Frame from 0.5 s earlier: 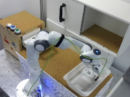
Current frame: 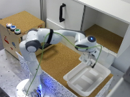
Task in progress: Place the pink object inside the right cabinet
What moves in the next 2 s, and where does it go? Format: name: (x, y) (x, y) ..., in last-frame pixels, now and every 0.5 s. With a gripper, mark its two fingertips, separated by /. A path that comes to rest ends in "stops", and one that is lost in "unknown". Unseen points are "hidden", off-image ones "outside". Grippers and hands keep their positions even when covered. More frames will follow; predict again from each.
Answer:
pink object: hidden (85, 45) (88, 41) (92, 40) (96, 40)
gripper: (90, 58)/(88, 56) (87, 44)/(84, 43) (90, 39)/(87, 38) (94, 38)/(92, 37) (98, 38)/(96, 37)

